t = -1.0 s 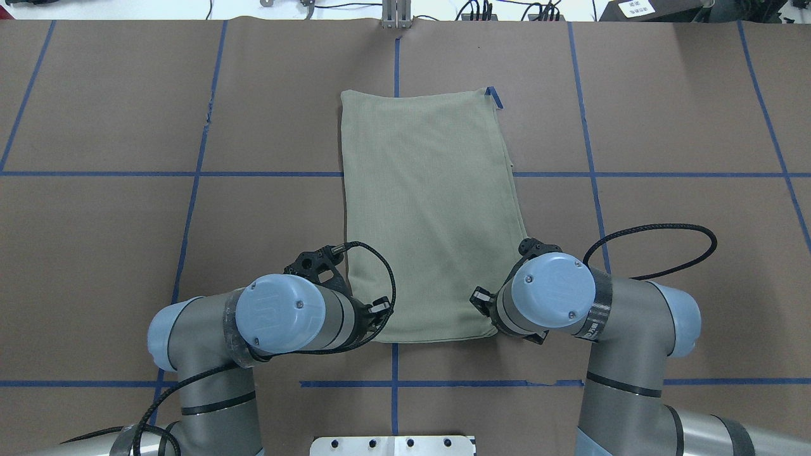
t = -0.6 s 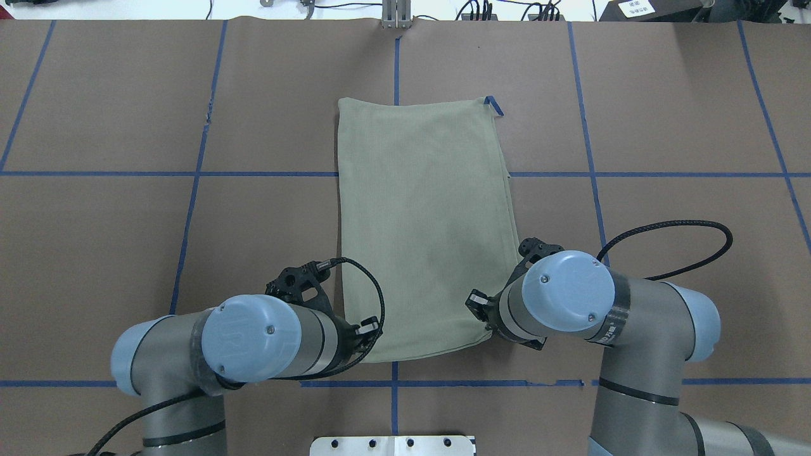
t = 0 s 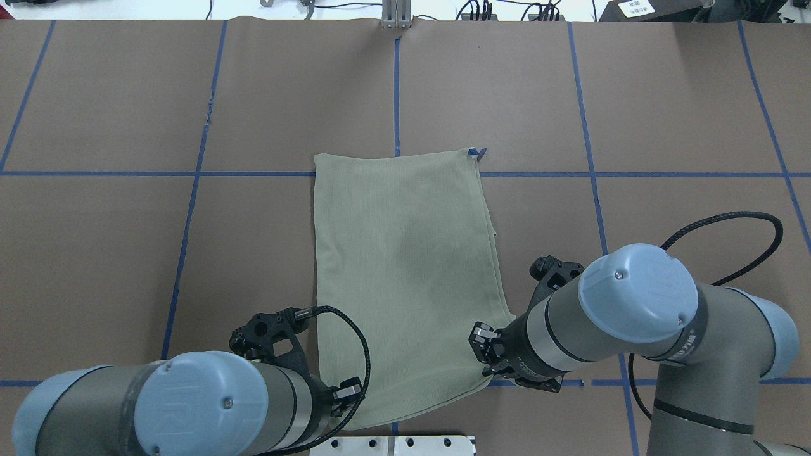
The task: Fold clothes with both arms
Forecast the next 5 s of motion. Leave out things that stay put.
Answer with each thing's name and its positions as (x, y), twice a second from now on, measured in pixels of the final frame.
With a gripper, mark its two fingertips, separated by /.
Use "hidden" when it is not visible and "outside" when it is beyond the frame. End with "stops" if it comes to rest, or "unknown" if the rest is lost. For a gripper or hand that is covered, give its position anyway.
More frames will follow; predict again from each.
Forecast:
olive green garment: (405, 286) (400, 273) (404, 251) (402, 235) (401, 227) (401, 223) (401, 219) stops
robot's left gripper: (336, 406)/(339, 404) (326, 380)/(329, 379) (329, 283)/(332, 282) (336, 207)/(338, 205) (335, 169)/(337, 168) (310, 140)/(338, 125) (275, 128)/(317, 110) (168, 104)/(215, 94) outside/(57, 83) outside outside
robot's right gripper: (486, 368)/(489, 369) (477, 338)/(480, 339) (470, 267)/(473, 269) (457, 210)/(460, 212) (449, 171)/(452, 173) (445, 140)/(472, 159) (460, 109)/(499, 136) (554, 92)/(600, 110) (687, 96)/(740, 99) outside outside

